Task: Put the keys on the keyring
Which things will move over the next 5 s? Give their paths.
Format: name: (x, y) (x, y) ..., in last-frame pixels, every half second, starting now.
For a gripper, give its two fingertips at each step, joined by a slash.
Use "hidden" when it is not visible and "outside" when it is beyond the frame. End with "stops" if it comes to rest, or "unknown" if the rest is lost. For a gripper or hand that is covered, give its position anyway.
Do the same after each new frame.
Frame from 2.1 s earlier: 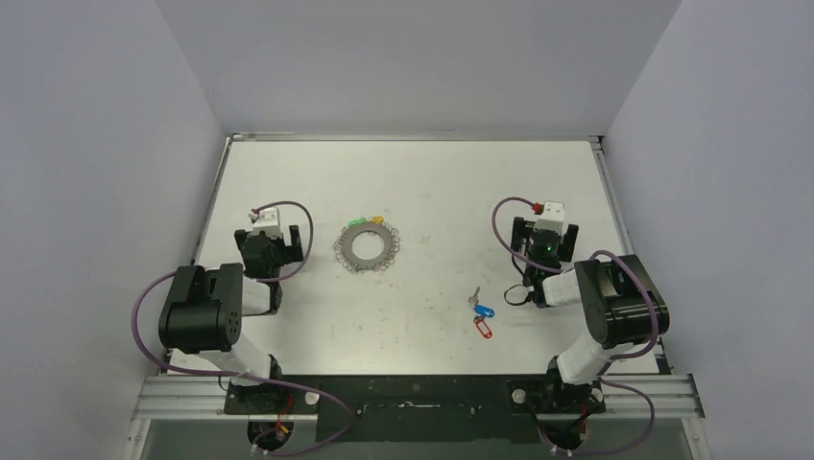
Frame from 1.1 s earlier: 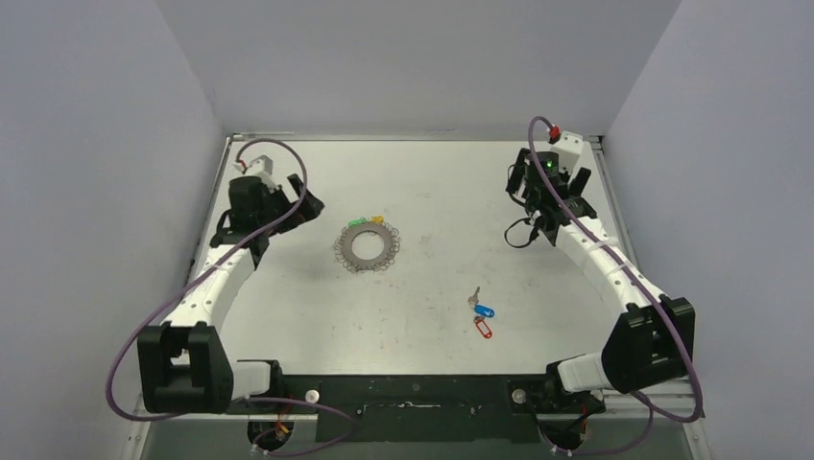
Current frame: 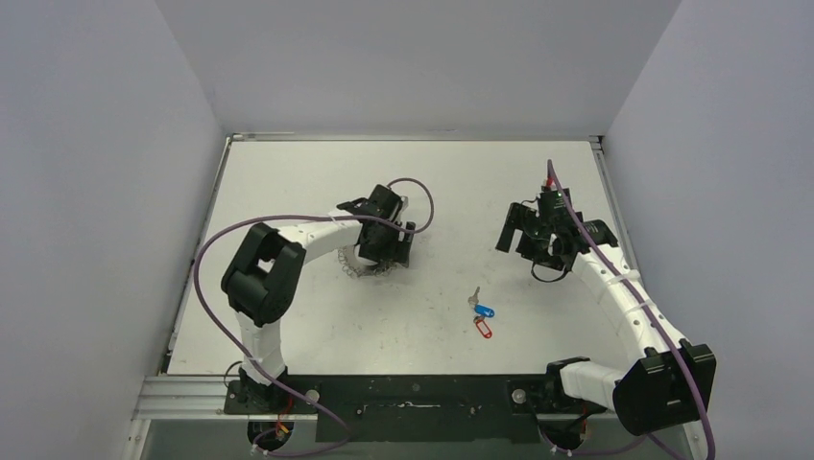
large metal keyring disc with green and yellow tags: (369, 250) (383, 286) (384, 287) (388, 288) (398, 287) stops
robot's left gripper: (380, 261)/(407, 266) (384, 269)/(416, 272) (330, 303)/(351, 284) (346, 300)/(362, 285) (371, 294)/(388, 286) (336, 294)/(362, 283) (306, 299)/(337, 280) (335, 301)/(357, 284) (364, 282)/(379, 273) (355, 284)/(371, 277) (337, 279)/(358, 270)
robot's right gripper: (498, 248)/(536, 261) (473, 256)/(509, 267) (419, 271)/(444, 273) (413, 277)/(420, 277) (431, 273)/(439, 275) (429, 280)/(442, 282) (417, 256)/(426, 258) (425, 279)/(444, 283) (423, 278)/(430, 279) stops

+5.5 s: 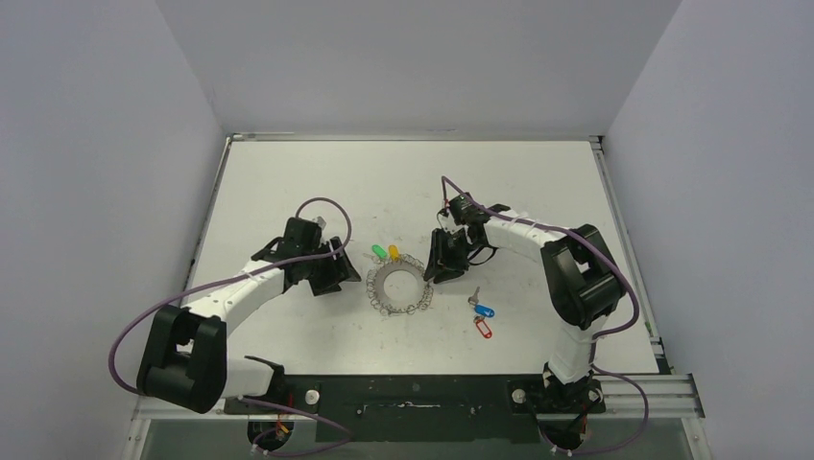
robot's left gripper: (341, 287)/(359, 278) (350, 289)/(367, 280) (350, 293)/(367, 284) (350, 292)/(367, 284) (350, 292)/(367, 284) (350, 292)/(367, 283) (352, 296)/(369, 287) (368, 286)/(382, 279) (376, 289)/(387, 285) (379, 293)/(391, 290) (366, 283)/(382, 280)
robot's right gripper: (425, 279)/(434, 281) (424, 286)/(433, 288) (429, 277)/(438, 280) (429, 275)/(436, 276) (431, 276)/(435, 278) (435, 276)/(438, 276) (443, 274)/(450, 276) (440, 276)/(448, 279) (437, 274)/(443, 276) (433, 269)/(441, 271) (425, 276)/(439, 278)

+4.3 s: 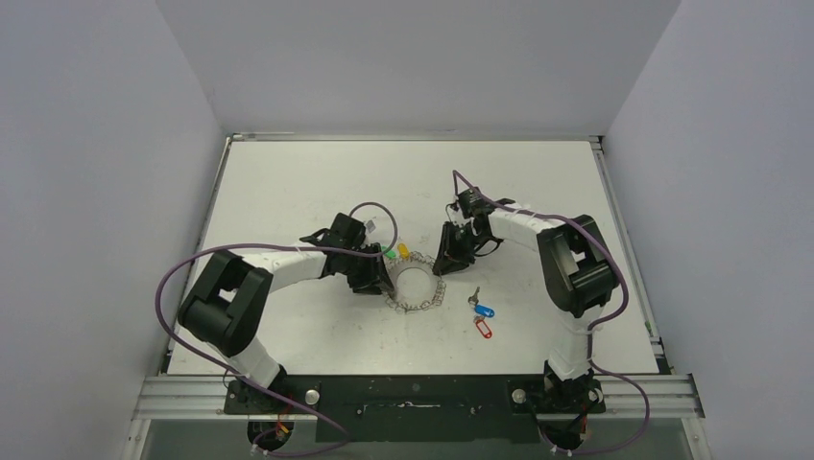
large metal keyring disc with green and yellow tags: (413, 282) (410, 283) (406, 284) (404, 285) (404, 285) (404, 285) (401, 284) stops
robot's left gripper: (381, 291)/(392, 288) (373, 288)/(387, 285) (359, 279)/(376, 275) (356, 281)/(374, 278) (364, 289)/(381, 285) (365, 292)/(382, 289) (355, 280)/(373, 278) (328, 273)/(348, 267) (332, 285)/(350, 277) stops
robot's right gripper: (434, 271)/(440, 273) (433, 272)/(445, 274) (419, 280)/(434, 281) (419, 273)/(442, 273) (418, 280)/(440, 280) (414, 279)/(434, 280) (405, 271)/(424, 271) (417, 277)/(438, 269) (409, 307)/(422, 295) (407, 312)/(417, 303) (411, 311)/(417, 304)

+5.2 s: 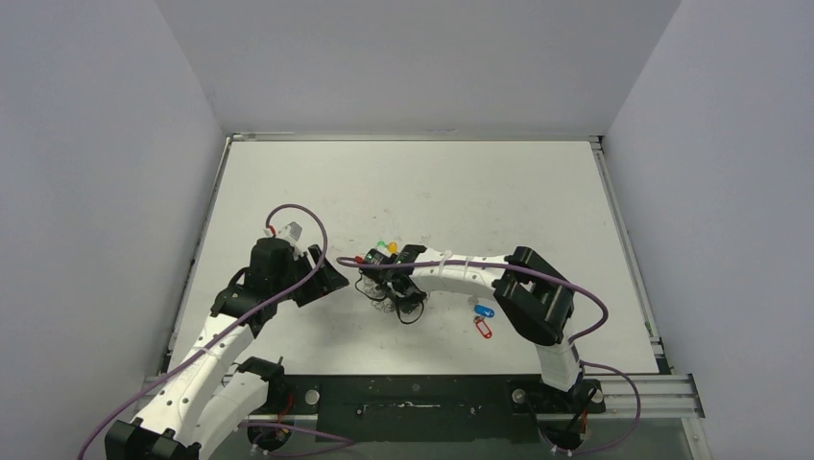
large metal keyring disc with green and yellow tags: (397, 283) (397, 278) (436, 290) (408, 282) (420, 292) stops
robot's left gripper: (328, 290)/(346, 281) (324, 284)/(343, 277) (329, 251)/(347, 253) (365, 245)/(376, 261) (397, 265)/(402, 283) (403, 267)/(406, 279) (400, 262)/(405, 277) (405, 264)/(408, 275) (410, 270)/(412, 277) stops
robot's right gripper: (414, 306)/(416, 304) (413, 289)/(415, 286) (421, 263)/(422, 260) (414, 267)/(415, 264) (410, 270)/(411, 267) stops

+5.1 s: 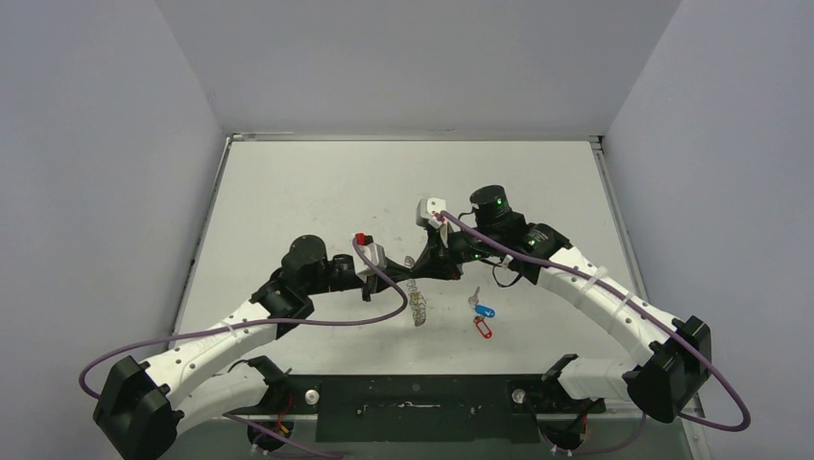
large metal keyring disc with green and yellow tags: (415, 292) (410, 288) (410, 287) (407, 289) (391, 297) (381, 302) (394, 296) stops
robot's left gripper: (412, 271)/(413, 274) (408, 266)/(408, 269) (406, 268)/(406, 271) (406, 264)/(407, 267) (379, 278)/(381, 280) (392, 278)/(393, 281) (408, 256)/(421, 272) (355, 250)/(388, 257) (336, 302)/(369, 296) stops
robot's right gripper: (410, 274)/(410, 271) (413, 269)/(414, 255) (418, 265)/(418, 253) (415, 264)/(416, 251) (423, 260)/(435, 234) (429, 243)/(456, 223) (445, 246)/(481, 235) (441, 257)/(476, 250) (425, 287)/(454, 278) (421, 296)/(439, 292) (415, 285)/(425, 279)

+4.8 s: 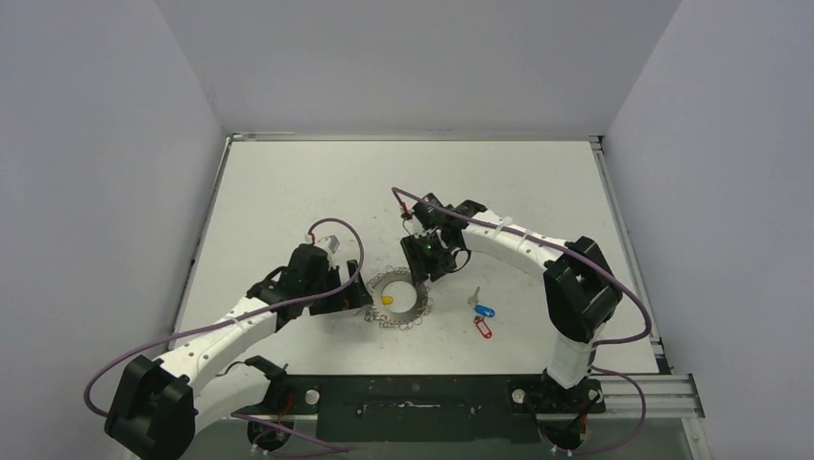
large metal keyring disc with green and yellow tags: (398, 297) (398, 297) (398, 297) (398, 297) (398, 297) (398, 297) (405, 281) (405, 285) (401, 299) (398, 315) (396, 321)
robot's left gripper: (338, 306)/(371, 300) (338, 303)/(371, 298) (337, 303)/(370, 297) (336, 301)/(369, 297) (334, 301)/(368, 297) (332, 297)/(366, 295) (336, 248)/(367, 264) (364, 240)/(383, 263) (375, 244)/(389, 266) (383, 272)/(395, 295) (397, 280)/(404, 298)
robot's right gripper: (416, 286)/(431, 280) (424, 300)/(433, 293) (423, 303)/(430, 297) (425, 303)/(428, 301) (424, 305)/(427, 302) (425, 302)/(427, 300) (424, 256)/(426, 254) (416, 262)/(417, 259) (415, 289)/(415, 286) (417, 302)/(417, 299) (408, 298)/(408, 295)

